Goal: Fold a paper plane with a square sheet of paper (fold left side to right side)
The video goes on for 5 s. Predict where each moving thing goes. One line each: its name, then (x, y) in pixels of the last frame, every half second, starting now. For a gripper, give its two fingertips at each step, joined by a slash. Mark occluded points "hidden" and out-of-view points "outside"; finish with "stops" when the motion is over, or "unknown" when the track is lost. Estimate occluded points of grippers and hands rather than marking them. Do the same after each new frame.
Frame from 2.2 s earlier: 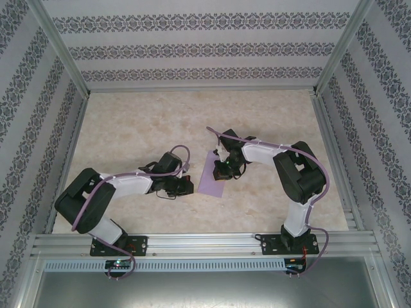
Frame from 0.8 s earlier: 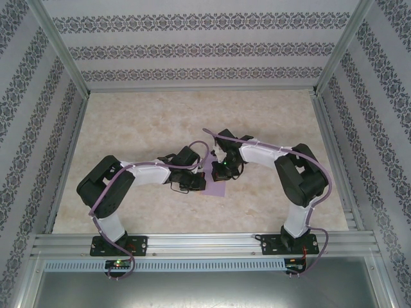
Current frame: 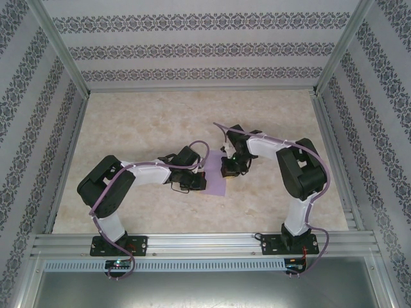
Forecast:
purple folded paper: (215, 173) (215, 173) (215, 173) (215, 173) (215, 173) (215, 173) (215, 173) (215, 167) (213, 148) (204, 125) (200, 117)
robot's left gripper: (204, 189)/(205, 189) (205, 188)/(206, 188) (195, 179)/(201, 180) (199, 179)/(206, 179) (204, 176)/(209, 175) (205, 171)/(205, 171) (204, 171)/(204, 171) (191, 168)/(202, 168) (177, 144)/(187, 140) (186, 122)/(187, 124) (193, 126)/(193, 126)
robot's right gripper: (225, 177)/(225, 177) (234, 171)/(234, 171) (232, 172)/(236, 173) (227, 173)/(231, 174) (227, 173)/(231, 174) (223, 170)/(228, 173) (217, 168)/(222, 172) (215, 169)/(215, 169) (217, 129)/(217, 129) (205, 121)/(205, 121) (203, 123)/(203, 123)

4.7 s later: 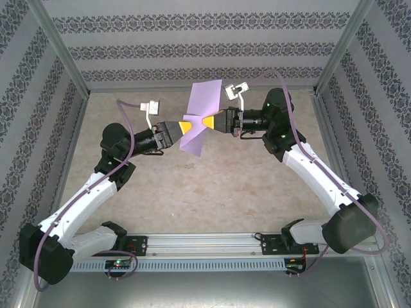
purple folded paper: (201, 116) (200, 117) (196, 120) (187, 144) (184, 168) (187, 182) (191, 182) stops
robot's left gripper: (191, 124)/(191, 125) (192, 126)/(192, 126) (190, 130)/(190, 130) (178, 154)/(178, 154) (183, 169)/(184, 169) (191, 185)/(191, 186) (198, 184)/(206, 188) (185, 169)/(199, 170) (165, 187)/(178, 181) (171, 190)/(182, 185) (173, 191)/(182, 187)
robot's right gripper: (204, 122)/(204, 122) (203, 124)/(203, 123) (207, 126)/(208, 124) (258, 133)/(269, 135) (274, 142)/(288, 146) (277, 145)/(291, 149) (268, 150)/(281, 153) (244, 155)/(251, 156) (199, 159)/(202, 159) (193, 165)/(197, 165) (194, 166)/(198, 166)

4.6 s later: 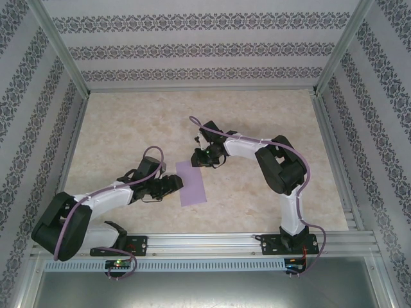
robot's left gripper: (172, 191)/(182, 186) (174, 191)/(181, 187) (176, 191)/(182, 188) (179, 184)/(185, 181) (179, 189)/(185, 186) (178, 189)/(184, 186) (179, 189)/(184, 187) (182, 187)/(185, 186) (184, 186)/(184, 186) (185, 183)/(185, 183) (185, 183)/(185, 183)
robot's right gripper: (194, 165)/(197, 166) (194, 166)/(198, 166) (194, 166)/(197, 166) (194, 166)/(197, 166) (194, 166)/(197, 166) (194, 166)/(197, 166) (194, 166)/(197, 166) (194, 166)/(197, 166) (195, 163)/(203, 163) (197, 199)/(205, 189) (190, 203)/(194, 194)

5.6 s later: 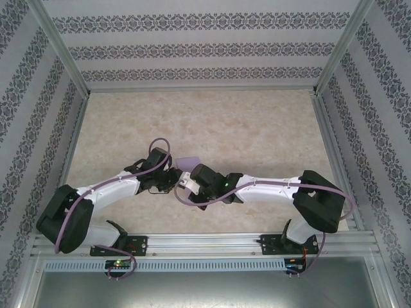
robot's left gripper: (180, 184)/(186, 181) (176, 182)/(183, 178) (178, 188)/(186, 183) (180, 192)/(189, 186) (181, 193)/(189, 188) (184, 191)/(190, 188) stops
robot's right gripper: (192, 196)/(192, 196) (194, 195)/(197, 191) (194, 176)/(199, 174) (200, 181)/(204, 180) stops

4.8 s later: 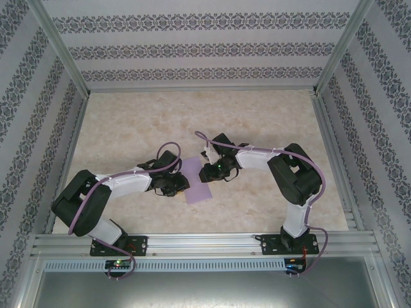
robot's left gripper: (183, 190)/(188, 188) (186, 190)/(190, 188) (187, 187)/(188, 186) (188, 185)/(188, 184) (188, 184)/(188, 184) (188, 184)/(189, 184) (189, 182)/(189, 182) (189, 182)/(189, 182) (179, 183)/(185, 179) (195, 167)/(197, 166) (200, 169)/(201, 169)
robot's right gripper: (201, 181)/(206, 180) (201, 181)/(206, 180) (200, 180)/(206, 179) (206, 185)/(216, 176) (202, 211)/(207, 194) (194, 201)/(197, 190) (195, 197)/(196, 192) (196, 193)/(196, 193) (200, 195)/(200, 195) stops

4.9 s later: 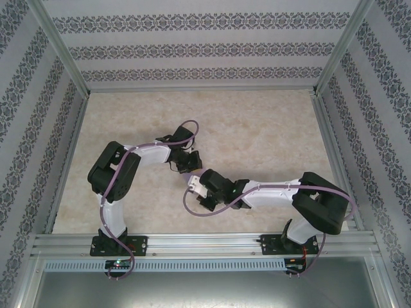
robot's right gripper: (199, 196)/(199, 196) (204, 187)/(204, 187) (203, 182)/(203, 182) (203, 182)/(203, 182) (206, 185)/(206, 185) (206, 185)/(206, 185) (206, 183)/(206, 183) stops

